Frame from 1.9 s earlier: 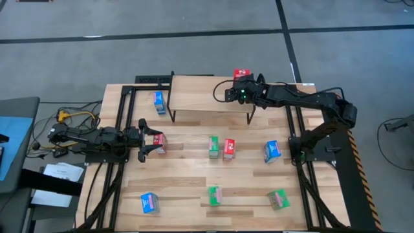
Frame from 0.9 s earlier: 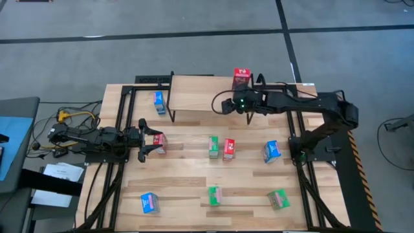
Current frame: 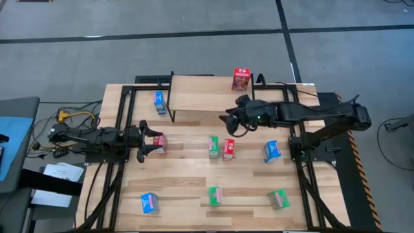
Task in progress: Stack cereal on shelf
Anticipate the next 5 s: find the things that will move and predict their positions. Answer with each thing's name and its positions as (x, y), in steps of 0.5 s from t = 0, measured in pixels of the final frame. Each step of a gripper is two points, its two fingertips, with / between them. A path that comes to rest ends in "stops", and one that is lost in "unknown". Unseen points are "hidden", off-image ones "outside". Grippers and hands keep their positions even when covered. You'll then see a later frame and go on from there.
robot's left gripper: (163, 135)/(162, 146) (157, 121)/(157, 129) (142, 102)/(146, 109) (135, 89)/(144, 94) (136, 82)/(146, 85) (142, 88)/(152, 90) (148, 93)/(158, 94) (152, 97)/(162, 99) (153, 98)/(162, 99) (155, 96)/(163, 96) (151, 97)/(160, 98)
robot's right gripper: (219, 118)/(226, 112) (219, 120)/(225, 114) (219, 121)/(226, 114) (219, 121)/(226, 114) (219, 121)/(226, 114) (219, 124)/(225, 117) (219, 129)/(225, 121) stops

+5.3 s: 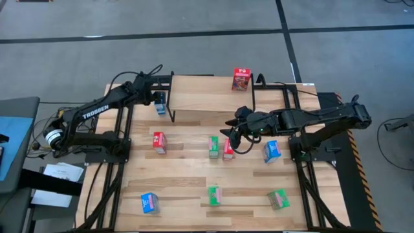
blue cereal box: (160, 102) (160, 102) (160, 102) (160, 102) (159, 102) (159, 103) (159, 104) (157, 104) (156, 102) (154, 99) (154, 95)
robot's left gripper: (152, 98)/(160, 98) (155, 98)/(163, 98) (155, 98)/(163, 99) (154, 99)/(161, 100) (155, 100)/(161, 100) (156, 100)/(162, 101) (156, 100)/(161, 101) (156, 99)/(161, 99) (154, 96)/(159, 97) (151, 93)/(156, 94) (148, 89)/(153, 90)

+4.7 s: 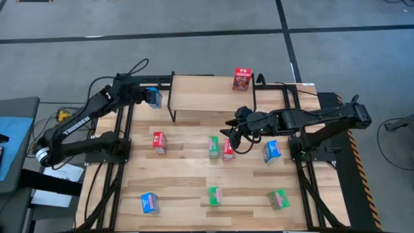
blue cereal box: (153, 98) (155, 93) (155, 86) (161, 81) (171, 81) (178, 85) (182, 91) stops
robot's left gripper: (149, 92)/(154, 92) (148, 88)/(153, 88) (146, 80)/(151, 81) (152, 75)/(156, 78) (164, 75)/(168, 78) (174, 80)/(178, 85) (179, 86)/(182, 92) stops

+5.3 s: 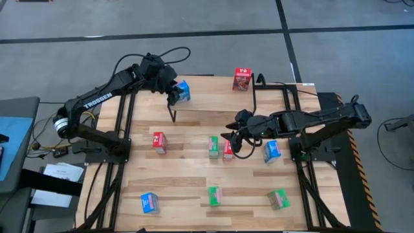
robot's left gripper: (179, 85)/(183, 91) (178, 79)/(182, 86) (176, 87)/(179, 95) (176, 109)/(178, 117) (177, 107)/(180, 115) (175, 98)/(179, 106) (175, 93)/(180, 100) (172, 89)/(178, 95) (170, 87)/(176, 93) (171, 88)/(176, 94) (168, 93)/(173, 99)

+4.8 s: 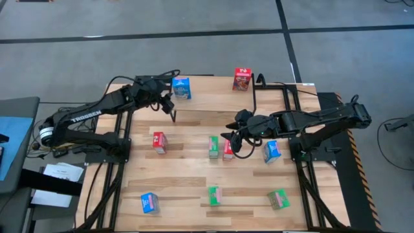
robot's left gripper: (166, 87)/(172, 94) (174, 102)/(177, 110) (181, 103)/(185, 111) (183, 99)/(187, 107) (182, 96)/(186, 103) (181, 91)/(185, 99) (181, 95)/(185, 102) (182, 94)/(186, 101) (179, 89)/(185, 96) (181, 93)/(186, 99) (184, 92)/(189, 99)

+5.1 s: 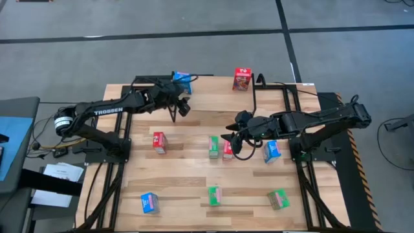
robot's left gripper: (184, 91)/(189, 97) (182, 88)/(188, 93) (184, 89)/(189, 95) (186, 93)/(191, 98) (188, 92)/(193, 98) (188, 90)/(194, 95) (188, 88)/(194, 93) (191, 91)/(197, 97) (189, 94)/(193, 100) (186, 109)/(189, 118) (186, 121)/(188, 130)
robot's right gripper: (221, 136)/(226, 128) (221, 136)/(226, 128) (221, 136)/(226, 128) (221, 136)/(226, 128) (221, 136)/(226, 128) (221, 136)/(226, 128) (221, 136)/(226, 128) (221, 136)/(226, 128) (220, 136)/(225, 128) (220, 144)/(223, 136) (223, 157)/(226, 149)

